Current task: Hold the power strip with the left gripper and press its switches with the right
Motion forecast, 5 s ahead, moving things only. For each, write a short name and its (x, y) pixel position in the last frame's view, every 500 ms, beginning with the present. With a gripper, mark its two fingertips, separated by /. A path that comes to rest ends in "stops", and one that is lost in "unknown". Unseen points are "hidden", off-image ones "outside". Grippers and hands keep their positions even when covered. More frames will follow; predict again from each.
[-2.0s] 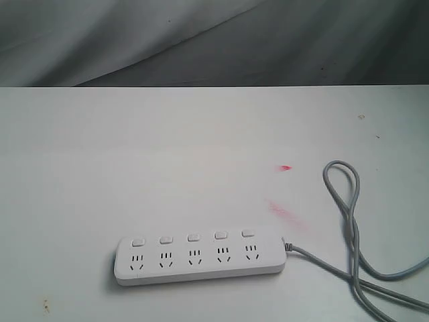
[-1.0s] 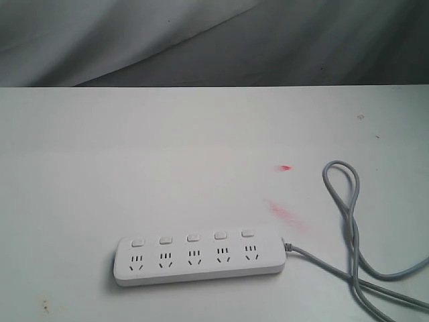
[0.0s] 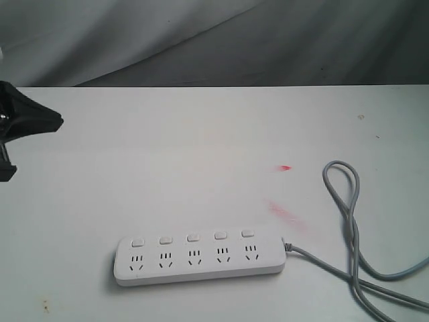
robot's left gripper: (63, 123)/(63, 125) (57, 185)/(57, 186) (58, 186)/(57, 187) (80, 183)/(56, 250) (137, 214)/(111, 278) (148, 219)/(135, 277) (148, 229)/(136, 284) (147, 232)/(136, 286) (146, 238)/(137, 278) stops

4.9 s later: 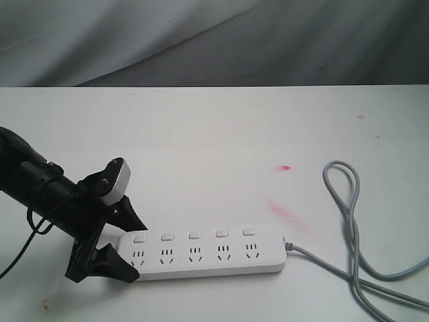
robot's right gripper: outside outside outside outside outside outside (185, 130)/(199, 109) (153, 180)/(169, 159) (149, 218)/(157, 189) (134, 228)/(143, 197) (133, 233)/(142, 201)

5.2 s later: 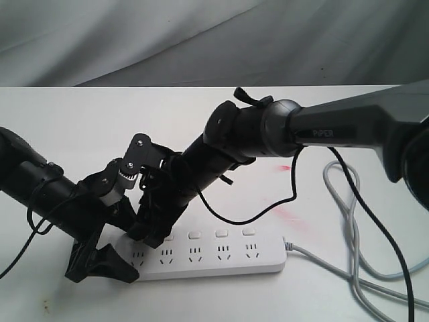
robot's right gripper: (131, 237)/(142, 207) (139, 237)/(150, 208) (137, 240)/(147, 209) (136, 241)/(145, 210) (128, 242)/(137, 211) (118, 238)/(127, 206) (131, 217)/(138, 185) (154, 235)/(162, 203) (156, 240)/(165, 209) (168, 242)/(176, 212) (162, 199)/(170, 166)

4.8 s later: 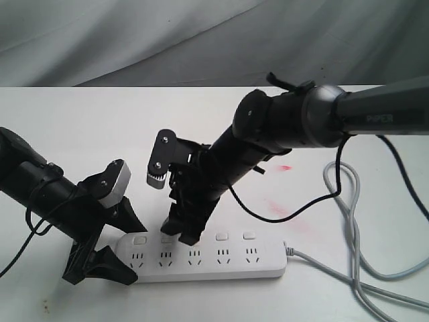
robot's right gripper: (164, 231)/(171, 199) (178, 197)/(186, 166) (185, 224)/(194, 194) (185, 224)/(194, 194) (190, 237)/(199, 208) (188, 237)/(199, 209) (192, 228)/(201, 198) (212, 210)/(222, 180) (213, 219)/(224, 189) (215, 232)/(225, 204) (218, 240)/(230, 212)

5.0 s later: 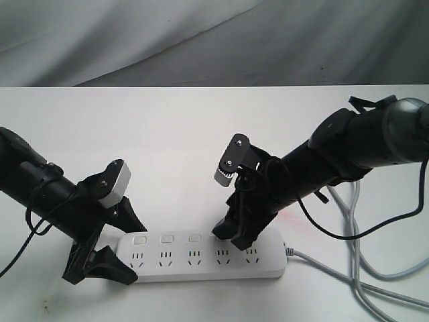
robot's right gripper: (218, 240)/(230, 212) (231, 200)/(244, 171) (246, 215)/(259, 186) (243, 230)/(255, 202) (240, 238)/(253, 212) (245, 240)/(259, 215) (249, 231)/(263, 205) (290, 69)/(324, 42) outside outside outside

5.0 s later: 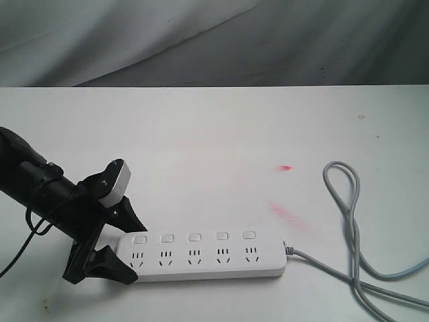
robot's left gripper: (146, 240)/(136, 280) (146, 240)/(136, 280) (146, 240)/(136, 280) (146, 240)/(136, 280) (146, 240)/(136, 280) (146, 240)/(136, 280) (146, 240)/(136, 280) (147, 237)/(138, 277) (150, 238)/(141, 278) (147, 197)/(147, 199) (120, 59)/(121, 59)

